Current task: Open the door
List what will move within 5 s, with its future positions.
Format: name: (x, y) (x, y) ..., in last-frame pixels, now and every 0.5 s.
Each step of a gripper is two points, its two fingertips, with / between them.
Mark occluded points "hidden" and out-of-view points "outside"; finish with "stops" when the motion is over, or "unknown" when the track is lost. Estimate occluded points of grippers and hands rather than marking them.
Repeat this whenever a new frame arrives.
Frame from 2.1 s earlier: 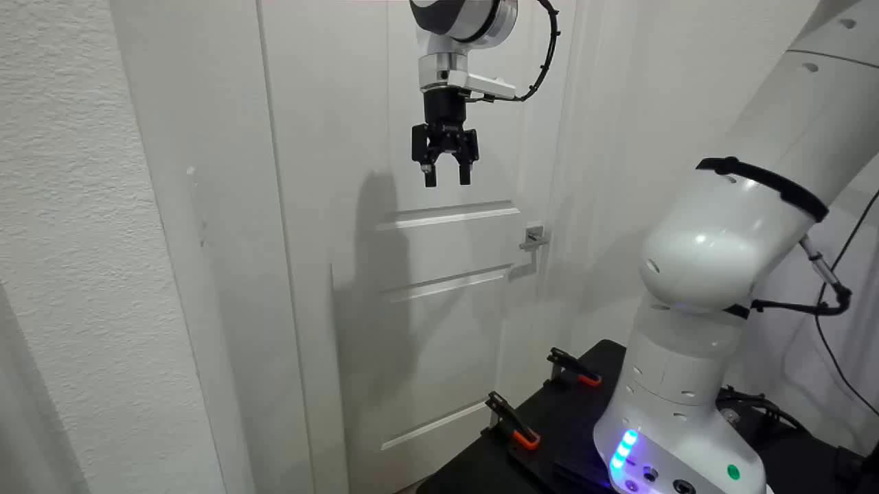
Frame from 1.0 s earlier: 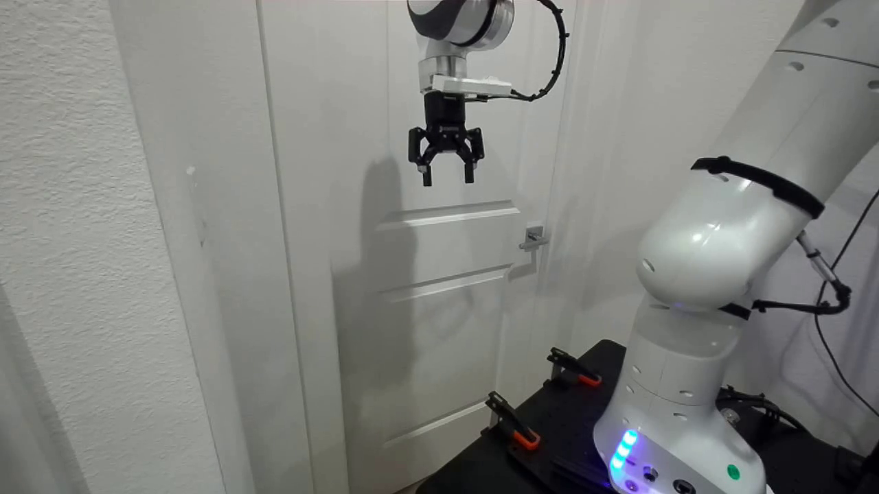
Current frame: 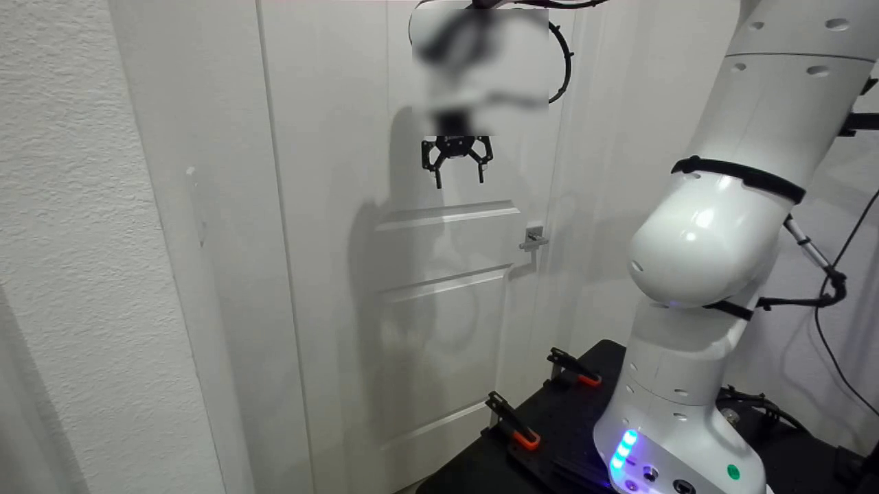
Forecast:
gripper: (479, 184)/(440, 188) (492, 186)/(456, 191) (502, 192)/(471, 195) (513, 199)/(487, 199) (525, 202)/(502, 201) (534, 209)/(513, 206) (542, 223)/(523, 215) (548, 240)/(530, 229) (545, 246)/(528, 233) (540, 262)/(524, 248) (535, 267)/(523, 256)

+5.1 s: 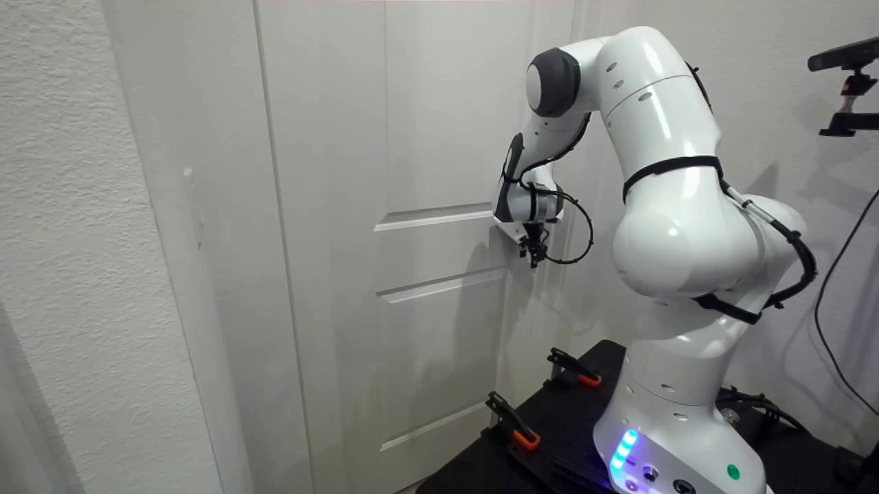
gripper: (535, 266)/(524, 256) (534, 262)/(532, 260) (535, 265)/(535, 265) (540, 266)/(539, 265) (542, 264)/(541, 264) (543, 262)/(543, 262) (543, 262)/(542, 262) (541, 261)/(540, 260) (536, 260)/(535, 259) (527, 259)/(526, 258) (523, 254)/(522, 254)

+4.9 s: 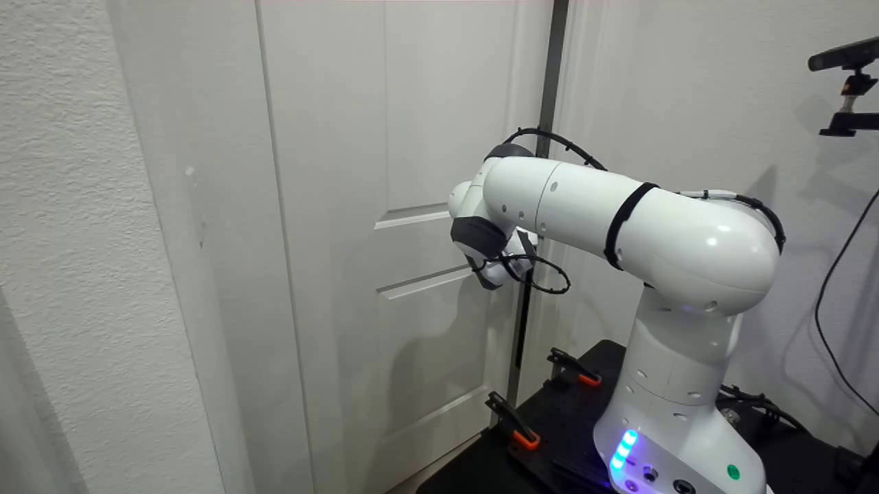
white panel door: (423, 220) (420, 218) (417, 218) (415, 218) (412, 218) stops
gripper: (524, 255)/(523, 255) (518, 252)/(518, 251) (509, 246)/(508, 245) (510, 246)/(499, 238) (509, 245)/(492, 232) (500, 238)/(483, 225) (494, 226)/(479, 212) (493, 215)/(479, 200) (491, 195)/(476, 182) (516, 171)/(499, 167) (533, 162)/(515, 161)

